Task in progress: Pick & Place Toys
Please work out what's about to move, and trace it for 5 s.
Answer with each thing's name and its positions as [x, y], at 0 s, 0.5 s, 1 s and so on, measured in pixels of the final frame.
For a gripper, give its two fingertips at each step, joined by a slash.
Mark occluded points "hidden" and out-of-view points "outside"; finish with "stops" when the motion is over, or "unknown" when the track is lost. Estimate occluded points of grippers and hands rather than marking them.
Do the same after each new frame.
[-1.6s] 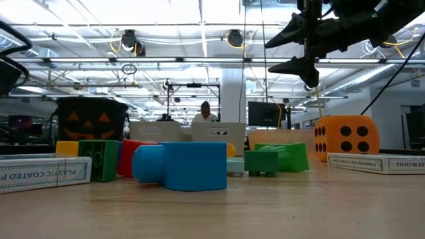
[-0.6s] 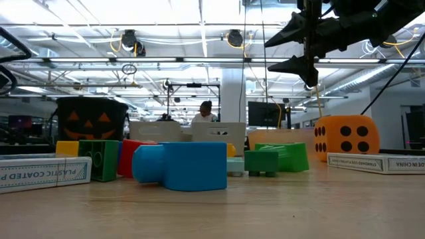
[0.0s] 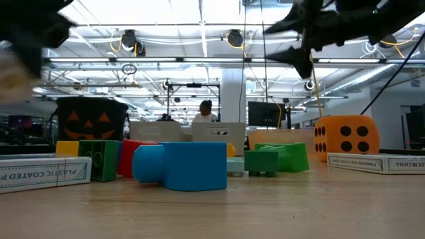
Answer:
white playing card box: [9, 80] [94, 48] [180, 16] [200, 7] [203, 4] [205, 2] [206, 1] hidden hidden hidden hidden
robot's left gripper: [19, 100]/[44, 80] [151, 33]/[162, 4] [196, 27]/outside [207, 29]/[207, 3] [209, 19]/outside [209, 20]/outside [209, 18]/outside [205, 14]/outside [207, 16]/outside [209, 9]/outside outside
robot's right gripper: [262, 31]/[263, 53] outside/[249, 12] outside/[221, 2] [208, 5]/[220, 8] [211, 10]/[221, 11] [216, 6]/[219, 6] outside outside outside outside outside

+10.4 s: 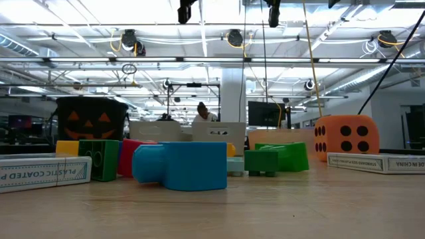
white playing card box: hidden hidden hidden hidden [218, 40] [218, 61] [218, 88] [219, 106] [221, 114] [222, 119] [220, 121]
robot's left gripper: outside outside outside outside [207, 32]/[208, 27] [205, 65]/[207, 61] [212, 83]/[215, 80] [214, 104]/[217, 100] [218, 109]/[221, 105] [216, 111]/[220, 108] [217, 116]/[221, 113]
robot's right gripper: outside outside outside outside outside/[270, 6] [269, 1]/[271, 16] [271, 8]/[272, 22] [271, 9]/[273, 23] [270, 30]/[273, 43] [270, 25]/[272, 39] [270, 25]/[272, 39]

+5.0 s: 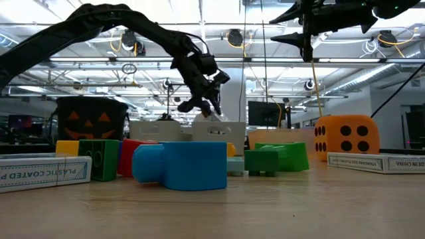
robot's left gripper: [217, 116]/[221, 113] [222, 119]/[226, 116] [220, 120]/[224, 117] [223, 128]/[227, 124] [221, 129]/[225, 126] [219, 130]/[227, 125] [217, 125]/[230, 116] [219, 86]/[226, 78] [211, 7]/outside outside outside

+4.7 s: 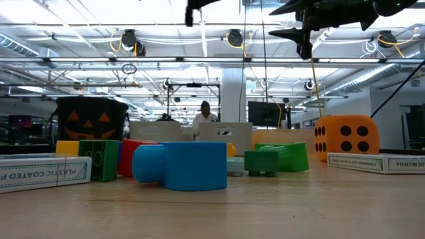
yellow toy block: [74, 151] [74, 151] [74, 151] [74, 151] [74, 151] [74, 151] [74, 151] [74, 151] [77, 151] [90, 140] [117, 96]
robot's left gripper: outside outside [129, 19]/[135, 3] [104, 21]/[107, 9] [102, 43]/[100, 33] [57, 102]/[37, 97] [68, 128]/[43, 128] [86, 140]/[66, 142] [85, 148]/[70, 149] [86, 148]/[81, 147] [132, 77]/[135, 67]
robot's right gripper: [269, 17]/[269, 33] [271, 34]/[272, 50] outside outside [253, 0]/[251, 16] stops

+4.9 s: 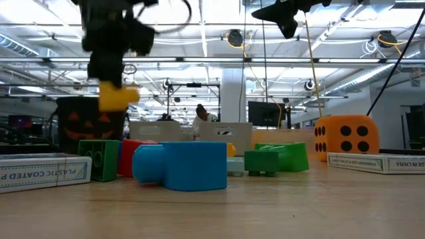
yellow toy block: [117, 96] hidden hidden hidden hidden hidden hidden hidden hidden hidden [235, 4]
robot's left gripper: [118, 96]/[120, 89] [174, 12]/outside outside outside outside outside outside outside outside outside outside
robot's right gripper: outside/[252, 16] outside outside outside outside outside outside outside outside outside [232, 0]/[229, 14]

